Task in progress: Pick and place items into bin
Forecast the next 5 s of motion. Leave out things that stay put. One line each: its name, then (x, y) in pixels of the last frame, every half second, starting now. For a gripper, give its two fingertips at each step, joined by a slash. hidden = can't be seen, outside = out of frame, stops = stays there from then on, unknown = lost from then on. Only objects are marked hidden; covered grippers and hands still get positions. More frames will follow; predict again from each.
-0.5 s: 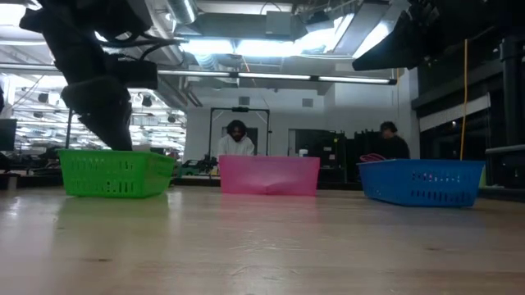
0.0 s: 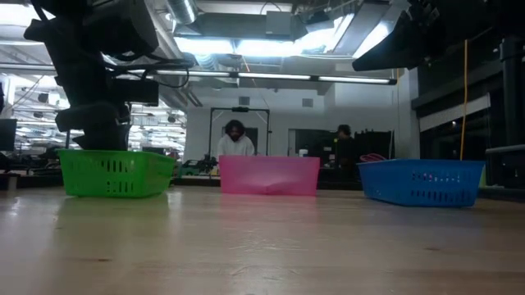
robot's left gripper: (127, 175)/(124, 180) (131, 173)/(126, 180) (158, 135)/(154, 136) (161, 83)/(161, 83) (146, 62)/(146, 62) (136, 75)/(136, 75) (143, 79)/(143, 78) stops
robot's right gripper: (354, 69)/(354, 69) (354, 69)/(354, 69) (354, 70)/(354, 70) (355, 72)/(355, 72) (355, 73)/(355, 73) (344, 77)/(344, 77) (325, 62)/(325, 62) (327, 51)/(327, 51) (385, 41)/(385, 41) (438, 42)/(438, 42) (451, 41)/(451, 41)

